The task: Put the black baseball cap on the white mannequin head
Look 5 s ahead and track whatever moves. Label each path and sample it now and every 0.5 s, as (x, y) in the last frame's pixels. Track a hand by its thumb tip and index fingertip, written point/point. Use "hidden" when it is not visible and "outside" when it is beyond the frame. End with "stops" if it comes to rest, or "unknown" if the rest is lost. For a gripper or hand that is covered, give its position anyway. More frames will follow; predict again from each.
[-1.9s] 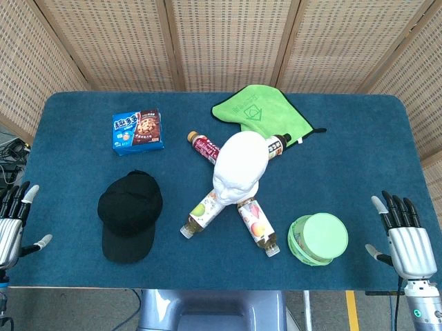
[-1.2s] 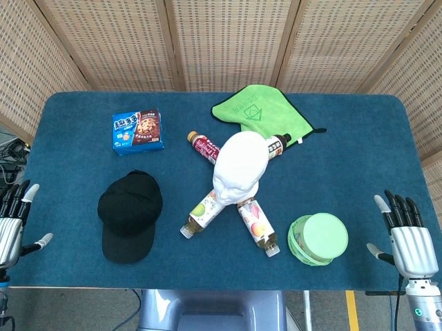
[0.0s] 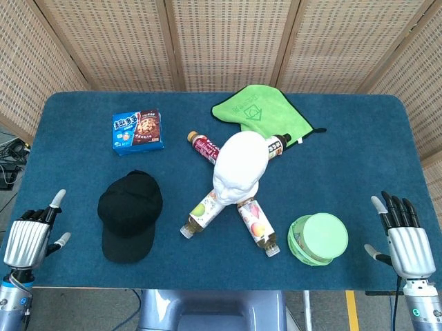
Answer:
black baseball cap: (130, 216) (130, 216) (130, 216) (130, 216) (130, 216) (130, 216) (131, 215) (131, 214) (131, 209) (126, 200) (125, 197)
left robot hand: (68, 234)/(64, 191) (90, 240)/(101, 210) (103, 251)/(114, 222) (111, 257)/(122, 228) (114, 262)/(124, 229) (117, 265)/(128, 229) (119, 263)/(133, 228) (122, 263)/(135, 228) (122, 254)/(135, 225) (118, 245)/(128, 223) (114, 237)/(121, 223)

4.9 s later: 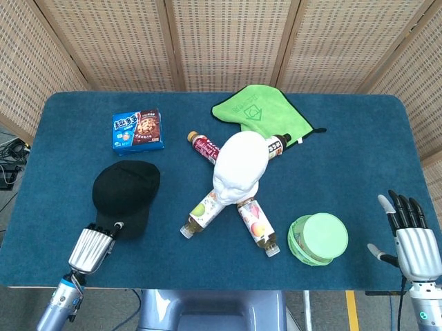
black baseball cap: (126, 198) (124, 192) (117, 185) (110, 179) (121, 144) (140, 110) (192, 105) (235, 124) (246, 139) (243, 147) (241, 152)
left robot hand: (115, 239)/(122, 224) (112, 229)/(117, 218) (102, 218)/(104, 208) (95, 214)/(97, 201) (102, 182)/(105, 168) (118, 149)/(122, 135) (174, 143)/(179, 129) (220, 158)/(225, 146) (233, 171)/(238, 160) (230, 177)/(235, 166) (228, 182)/(232, 172)
right robot hand: (369, 245)/(380, 196) (369, 245)/(380, 196) (369, 243)/(381, 195) (369, 243)/(381, 194) (370, 242)/(383, 193) (372, 241)/(386, 192) (377, 239)/(393, 189) (382, 238)/(402, 188) stops

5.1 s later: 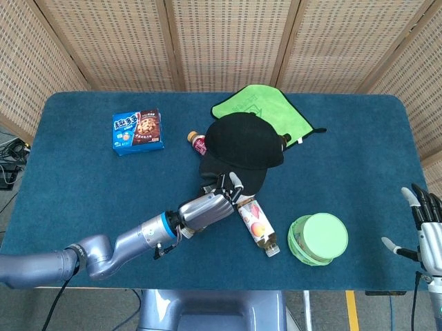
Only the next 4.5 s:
black baseball cap: (241, 153) (243, 156) (243, 166) (238, 164) (236, 163) (237, 165) (236, 168) stops
left robot hand: (227, 183)/(232, 174) (228, 186)/(233, 177) (232, 191)/(236, 181) (224, 188)/(227, 178) (221, 187)/(223, 177) (220, 189)/(233, 179) (217, 192)/(244, 182) (208, 195)/(232, 182) (195, 199)/(217, 179) (152, 201)/(170, 177)
right robot hand: (383, 239)/(403, 188) (382, 239)/(402, 189) (382, 239)/(402, 189) (381, 239)/(401, 189) (381, 239)/(401, 189) (381, 239)/(400, 189) (380, 239)/(399, 190) (379, 240)/(398, 190) (378, 240)/(396, 190) (377, 241)/(394, 191)

